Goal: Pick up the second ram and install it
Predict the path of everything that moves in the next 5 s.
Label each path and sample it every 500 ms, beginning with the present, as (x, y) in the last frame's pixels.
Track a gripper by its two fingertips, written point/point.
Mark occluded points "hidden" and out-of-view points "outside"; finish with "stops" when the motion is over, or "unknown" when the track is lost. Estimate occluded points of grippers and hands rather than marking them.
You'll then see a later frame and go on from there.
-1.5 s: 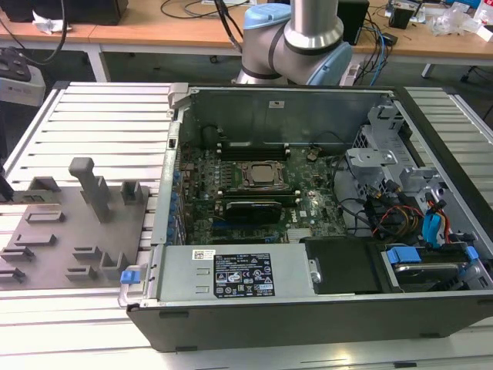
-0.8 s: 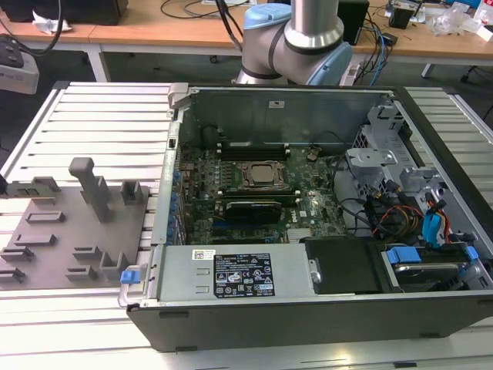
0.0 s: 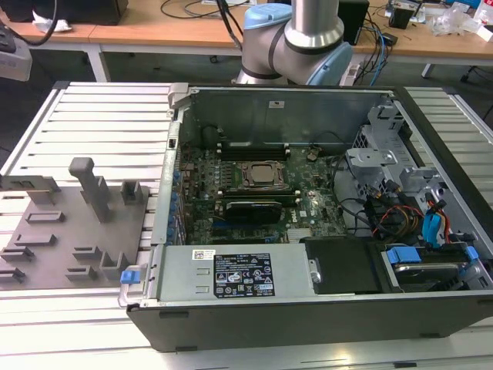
green RAM stick: (0, 183) (0, 176) (0, 168) (0, 161) (0, 154) (0, 149) (0, 143) (0, 138) (0, 132) stops

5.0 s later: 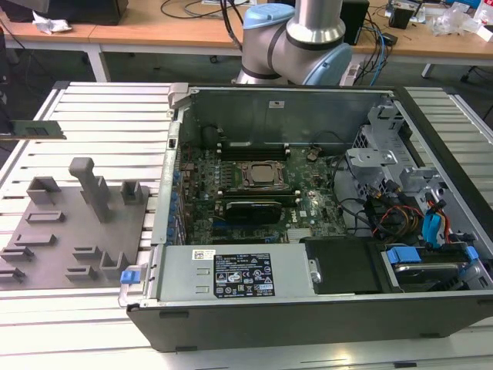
green RAM stick: (1, 129) (12, 129) (24, 129) (35, 129) (45, 129) (62, 129) (85, 129) (107, 129) (122, 129) (136, 129) (151, 129)
gripper: outside (5, 164)/(5, 167) (16, 164)/(15, 166) (28, 163)/(27, 165) (38, 162)/(38, 164) (55, 161)/(54, 163) (74, 160)/(73, 162) (97, 158)/(96, 160) (112, 157)/(112, 159) (125, 156)/(125, 158) (145, 154)/(145, 157)

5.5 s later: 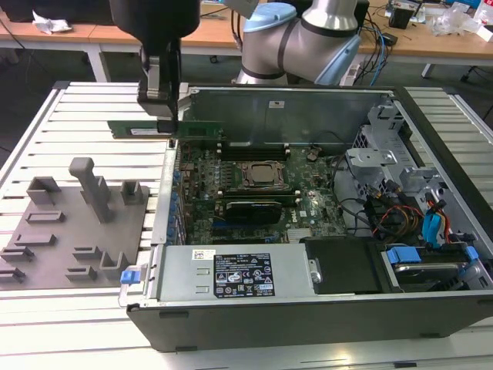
green RAM stick: (166, 129) (180, 129) (195, 129) (209, 129) (221, 129) (232, 129) (243, 129) (255, 129) (267, 129) (279, 129) (293, 129)
gripper: (159, 153)/(159, 156) (171, 152)/(171, 155) (185, 151)/(185, 154) (202, 150)/(203, 152) (212, 150)/(212, 152) (222, 149)/(222, 151) (234, 148)/(234, 150) (246, 147)/(246, 149) (261, 146)/(261, 148) (272, 145)/(272, 147) (286, 144)/(287, 146)

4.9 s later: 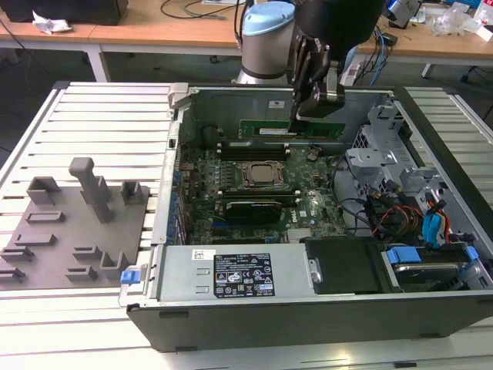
green RAM stick: (290, 129) (305, 129) (319, 129) (334, 129) (348, 129) (363, 129) (378, 129) (396, 129) (410, 129) (424, 130) (438, 130)
gripper: (283, 144)/(284, 146) (300, 143)/(300, 145) (315, 142)/(316, 144) (331, 141)/(331, 142) (344, 139)/(345, 141) (360, 138)/(361, 140) (379, 137)/(380, 138) (397, 135)/(398, 137) (411, 134)/(412, 136) (428, 132)/(430, 134) (444, 131)/(445, 133)

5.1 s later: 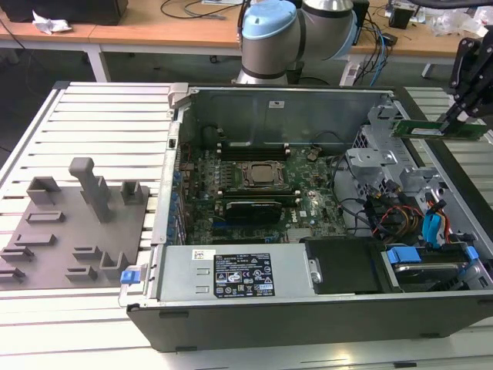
green RAM stick: (441, 130) (462, 130) (478, 130) (491, 130) (464, 130) (437, 130) (410, 130) (378, 131) (349, 132) (326, 133) (312, 132)
gripper: (446, 131)/(448, 133) (460, 129)/(461, 131) (488, 127)/(490, 129) outside (479, 127)/(481, 129) (442, 132)/(443, 133) (408, 135)/(409, 137) (369, 139)/(370, 141) (343, 142)/(344, 144) (317, 145)/(318, 147) (294, 142)/(295, 144)

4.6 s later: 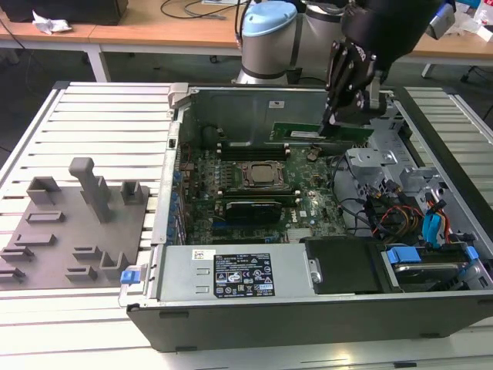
green RAM stick: (321, 133) (309, 132) (297, 130) (290, 129) (289, 130) (288, 133) (287, 136) (286, 140) (285, 143) (285, 148) (284, 150)
gripper: (314, 145)/(315, 147) (289, 141)/(289, 143) (283, 142)/(284, 144) (283, 142)/(284, 144) (283, 143)/(284, 144) (282, 144)/(282, 146) (281, 149)/(281, 151) (281, 153)/(281, 155) (280, 156)/(281, 158) (280, 159)/(280, 161) (279, 162)/(280, 163)

